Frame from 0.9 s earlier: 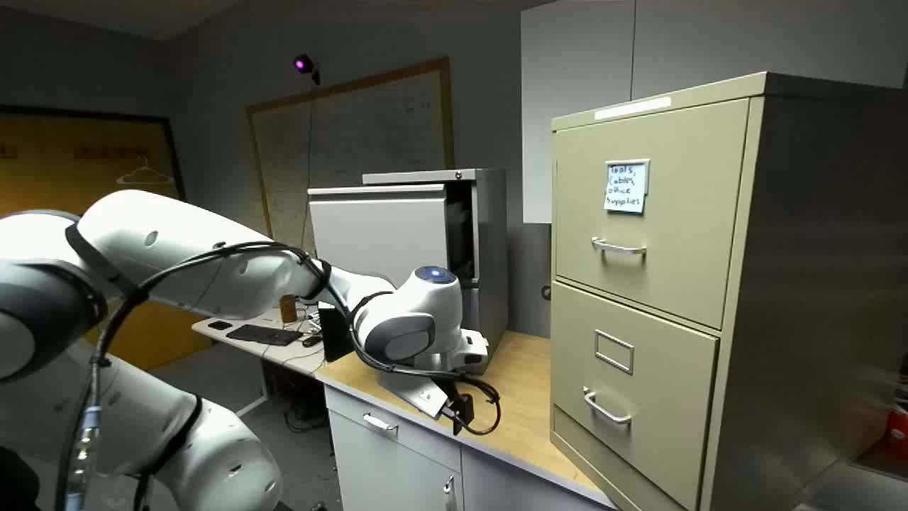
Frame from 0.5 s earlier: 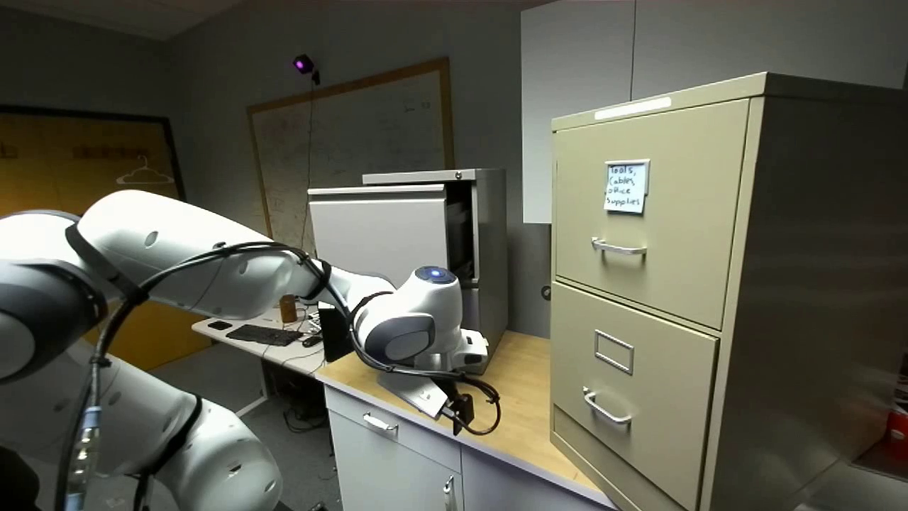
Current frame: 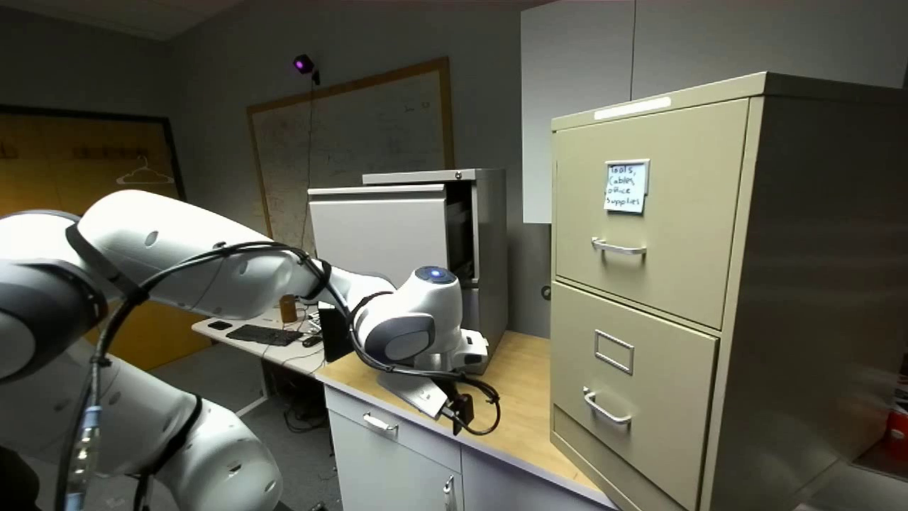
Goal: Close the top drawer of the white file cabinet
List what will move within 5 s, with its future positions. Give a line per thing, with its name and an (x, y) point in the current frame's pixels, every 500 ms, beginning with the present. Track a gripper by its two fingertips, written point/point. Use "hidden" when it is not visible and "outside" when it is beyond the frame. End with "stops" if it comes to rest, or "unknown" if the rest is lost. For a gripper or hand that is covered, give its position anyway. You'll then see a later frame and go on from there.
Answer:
white file cabinet drawer: (389, 244) (389, 244) (389, 244) (389, 244) (389, 244) (389, 244) (390, 244) (401, 239) (410, 236) (416, 233) (423, 230)
gripper: (460, 428)/(427, 407) (462, 411)/(429, 394) (464, 348)/(430, 340) (440, 289)/(424, 289) (410, 262)/(410, 262) (394, 248)/(394, 248) (394, 236)/(393, 236) (402, 230)/(402, 230) (397, 221)/(397, 221) (400, 214)/(400, 214) (411, 212)/(410, 212)

